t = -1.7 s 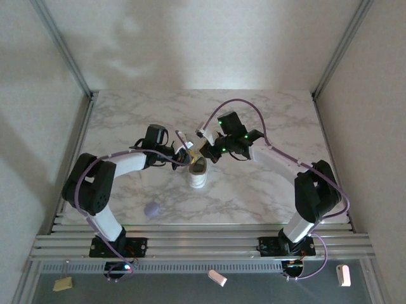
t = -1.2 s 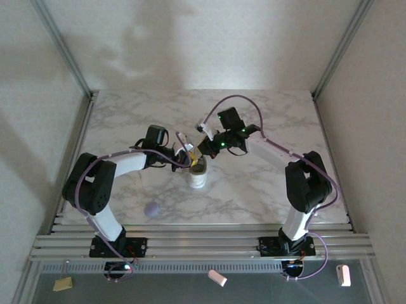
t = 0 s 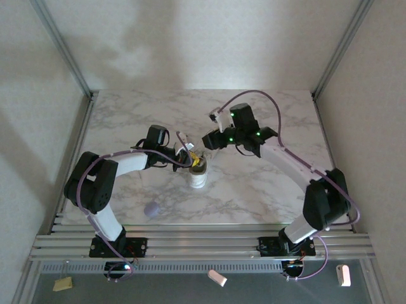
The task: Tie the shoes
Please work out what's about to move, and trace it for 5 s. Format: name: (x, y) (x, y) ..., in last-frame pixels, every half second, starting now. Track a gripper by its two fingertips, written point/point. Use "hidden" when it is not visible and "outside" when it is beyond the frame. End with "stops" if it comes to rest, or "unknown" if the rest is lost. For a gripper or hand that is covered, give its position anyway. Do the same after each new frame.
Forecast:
robot's right gripper: (203, 140)/(211, 135) (215, 157)/(223, 155) (212, 162)/(220, 166) (208, 164)/(211, 166) (211, 159)/(211, 159) (198, 151)/(199, 151) (196, 150)/(196, 150) (196, 148)/(201, 150) (201, 149)/(209, 152) (206, 158)/(212, 160) (203, 164)/(207, 165)

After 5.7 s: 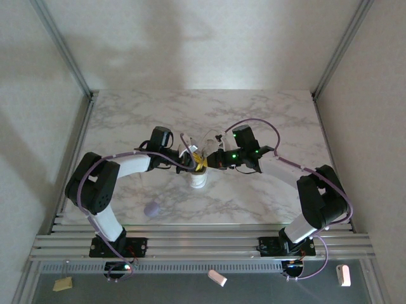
white shoelace: (202, 153) (201, 155) (201, 155) (204, 154) (206, 153) stops
robot's left gripper: (202, 163)/(203, 165) (188, 138)/(197, 150) (160, 146)/(175, 149) (160, 164)/(174, 167) (174, 158)/(187, 164) (183, 158)/(193, 165) (190, 164)/(196, 171) (195, 170)/(196, 170) (183, 155)/(189, 162) (178, 147)/(188, 162) (182, 162)/(187, 177)
robot's right gripper: (204, 164)/(205, 164) (213, 161)/(213, 161) (219, 148)/(219, 148) (230, 137)/(230, 137) (234, 134)/(235, 134) (235, 132)/(235, 132) (234, 132)/(235, 132) (234, 132)/(234, 132) (236, 133)/(236, 133) stops

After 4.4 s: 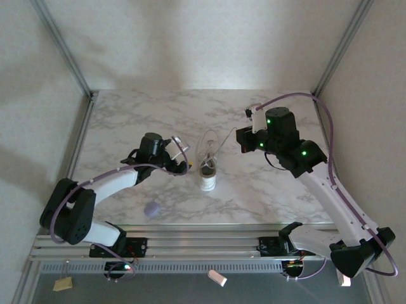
white sneaker: (208, 160) (208, 160) (208, 160) (208, 160) (208, 160) (208, 160) (208, 160) (208, 160) (202, 162) (199, 165) (199, 163)
robot's left gripper: (180, 148)/(190, 162) (181, 162)/(187, 177) (187, 162)/(191, 177) (190, 166)/(192, 175) (191, 172)/(191, 172) (179, 149)/(179, 149) (162, 139)/(162, 139) (153, 137)/(153, 137) (143, 128)/(143, 128) (143, 131)/(143, 131) (140, 131)/(140, 131)
robot's right gripper: (237, 132)/(237, 132) (237, 133)/(238, 133) (237, 134)/(237, 134) (237, 134)/(237, 134) (237, 134)/(238, 134) (248, 133)/(248, 133) (269, 148)/(270, 148) (288, 165)/(289, 165) (301, 168)/(301, 169) (309, 172)/(309, 172) (310, 171)/(310, 172)

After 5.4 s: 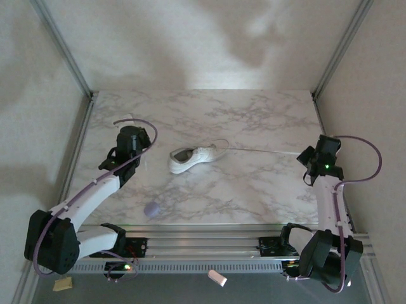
white shoelace: (214, 148) (214, 147) (213, 149) (213, 152) (202, 154) (200, 154) (199, 153) (199, 155) (200, 156) (198, 155) (196, 154)
robot's left gripper: (136, 128)/(136, 128) (132, 130)/(132, 130) (134, 137)/(134, 137) (140, 144)/(140, 144) (142, 146)/(142, 146) (142, 148)/(142, 148) (142, 148)/(142, 148) (141, 148)/(141, 148) (150, 151)/(150, 151) stops
robot's right gripper: (311, 157)/(311, 157) (313, 148)/(313, 149) (314, 146)/(315, 146) (313, 150)/(314, 151) (288, 149)/(303, 156) (233, 155)/(246, 153) (229, 159)/(239, 158) (233, 156)/(233, 156) (247, 151)/(252, 150) (219, 157)/(234, 150) (215, 166)/(225, 156)

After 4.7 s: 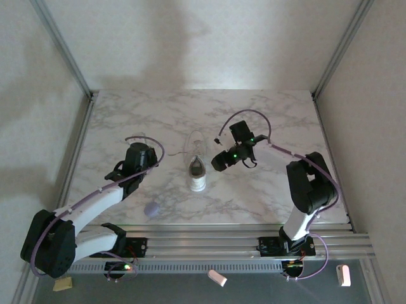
robot's left gripper: (148, 149)/(148, 149) (147, 149)/(147, 149) (147, 149)/(147, 149) (147, 149)/(147, 149) (146, 149)/(146, 149) (147, 151)/(147, 151) (146, 161)/(154, 159) (153, 151)/(165, 153) (165, 149)/(172, 157) (179, 150)/(182, 158) (181, 157)/(182, 162)
robot's right gripper: (215, 164)/(227, 156) (215, 169)/(223, 159) (215, 167)/(222, 158) (221, 160)/(221, 160) (221, 163)/(221, 163) (224, 158)/(224, 158) stops

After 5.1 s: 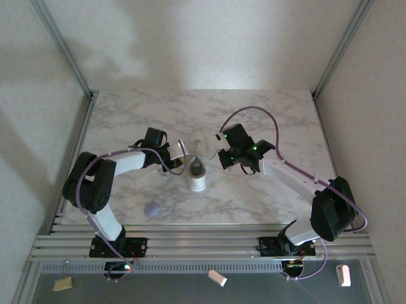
white shoelace: (196, 154) (197, 153) (198, 154) (199, 156) (202, 162) (204, 165) (204, 165) (205, 164) (205, 156) (201, 151) (196, 147)
robot's left gripper: (181, 158)/(182, 161) (182, 152)/(182, 152) (186, 143)/(186, 143) (188, 143)/(188, 143) (188, 143)/(188, 143) (188, 147)/(188, 147) (186, 147)/(186, 147) (185, 149)/(185, 149) (185, 148)/(185, 148) (185, 147)/(185, 147) (188, 142)/(188, 142)
robot's right gripper: (224, 155)/(224, 155) (227, 154)/(227, 154) (227, 160)/(227, 160) (223, 166)/(223, 166) (225, 176)/(235, 172) (227, 168)/(234, 168) (226, 169)/(232, 169) (234, 167)/(235, 167) (243, 140)/(243, 140) (226, 129)/(227, 129) (198, 128)/(198, 128)

